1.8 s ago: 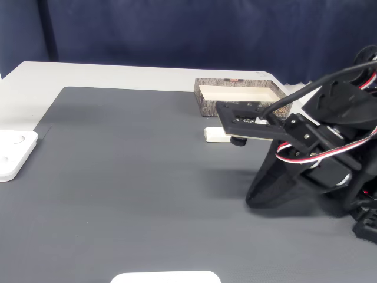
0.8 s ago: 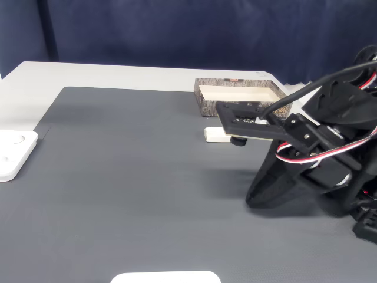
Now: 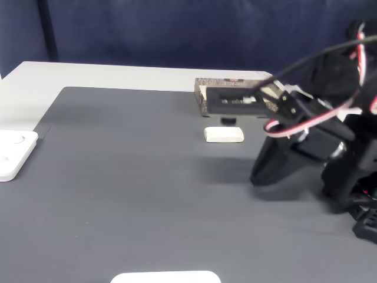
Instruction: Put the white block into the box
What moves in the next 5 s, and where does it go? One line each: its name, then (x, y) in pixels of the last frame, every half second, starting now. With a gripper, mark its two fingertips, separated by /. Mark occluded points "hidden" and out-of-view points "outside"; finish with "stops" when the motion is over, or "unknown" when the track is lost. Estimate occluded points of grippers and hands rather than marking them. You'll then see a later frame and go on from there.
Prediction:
gripper: (279, 195)/(278, 195) (263, 149)/(262, 149) (251, 141)/(251, 141) (232, 133)/(232, 133) (231, 130)/(231, 129) (227, 132)/(227, 120) (225, 128)/(229, 116) (224, 132)/(227, 121) (223, 139)/(226, 128) (223, 143)/(225, 131) (225, 145)/(226, 138)

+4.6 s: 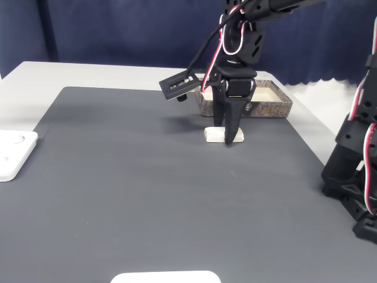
white block: (224, 134) (224, 134) (224, 134) (239, 102) (249, 78) (244, 85) (238, 91) (234, 96) (233, 99) stops
gripper: (223, 143)/(225, 131) (226, 145)/(226, 139) (226, 145)/(226, 139) (238, 113)/(239, 108) (246, 81)/(251, 78) (240, 86)/(248, 85) (232, 96)/(239, 95) (226, 102)/(233, 101) (225, 102)/(238, 99) (224, 89)/(239, 85) (226, 58)/(240, 50)

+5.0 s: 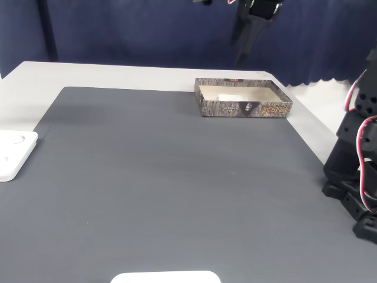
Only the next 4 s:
gripper: (226, 58)/(240, 50) (221, 91)/(212, 74) (282, 167)/(281, 167) (268, 199)/(268, 199) (258, 213)/(258, 213) (257, 213)/(257, 213) (275, 218)/(275, 218) stops

